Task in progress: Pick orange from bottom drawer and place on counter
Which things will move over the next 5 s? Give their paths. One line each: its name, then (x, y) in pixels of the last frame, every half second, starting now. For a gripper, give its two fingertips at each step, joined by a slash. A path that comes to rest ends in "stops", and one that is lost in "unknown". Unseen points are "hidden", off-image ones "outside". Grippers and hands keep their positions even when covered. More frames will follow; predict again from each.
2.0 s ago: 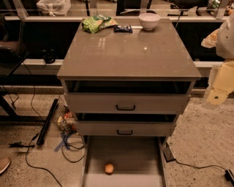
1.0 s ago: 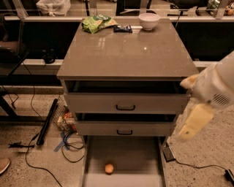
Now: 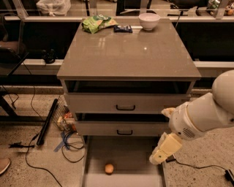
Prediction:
robot gripper with cream fingers: (162, 112)/(151, 161) (152, 128)/(141, 174) (141, 145)/(131, 186) (142, 143)/(130, 183) (143, 144)/(131, 182) (141, 143)/(130, 178) (140, 143)/(130, 175) (139, 145)/(128, 176) (135, 147)/(126, 178) (129, 148)/(122, 180) (122, 150)/(116, 181)

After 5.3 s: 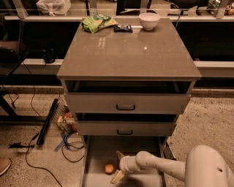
orange: (109, 168) (109, 168) (109, 168) (112, 168) (116, 167) (123, 164) (127, 166) (128, 166) (131, 163) (136, 158) (141, 154)
robot gripper with cream fingers: (117, 152)/(112, 182) (113, 154)/(108, 183) (109, 156)/(105, 182) (111, 158)/(108, 178) (113, 160)/(111, 174) (120, 158)/(119, 169) (123, 160)/(122, 171) (124, 159)/(123, 171) (127, 156)/(126, 168) (131, 151)/(130, 164) (136, 147)/(135, 160)

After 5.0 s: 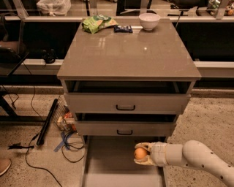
orange: (141, 154) (143, 149) (150, 137) (158, 121) (167, 106) (173, 80) (175, 70) (172, 60) (169, 50) (166, 47) (161, 45)
robot gripper with cream fingers: (136, 147)/(135, 160) (138, 142)/(137, 156) (144, 130)/(143, 144) (152, 114)/(151, 128) (161, 98)/(160, 112) (166, 73)/(165, 87) (168, 63)/(167, 77) (166, 53)/(164, 66) (163, 43)/(161, 56) (161, 40)/(157, 51) (156, 38)/(152, 49)

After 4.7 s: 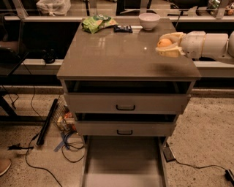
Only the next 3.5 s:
orange: (165, 45) (159, 44) (154, 44) (151, 44) (148, 43) (146, 45) (144, 47) (141, 46)
robot gripper with cream fingers: (160, 38)/(156, 49) (154, 38)/(150, 48) (150, 38)/(146, 48) (147, 38)/(143, 47) (144, 38)/(140, 46) (152, 33)/(143, 51) (160, 29)/(145, 57) (170, 29)/(152, 56)

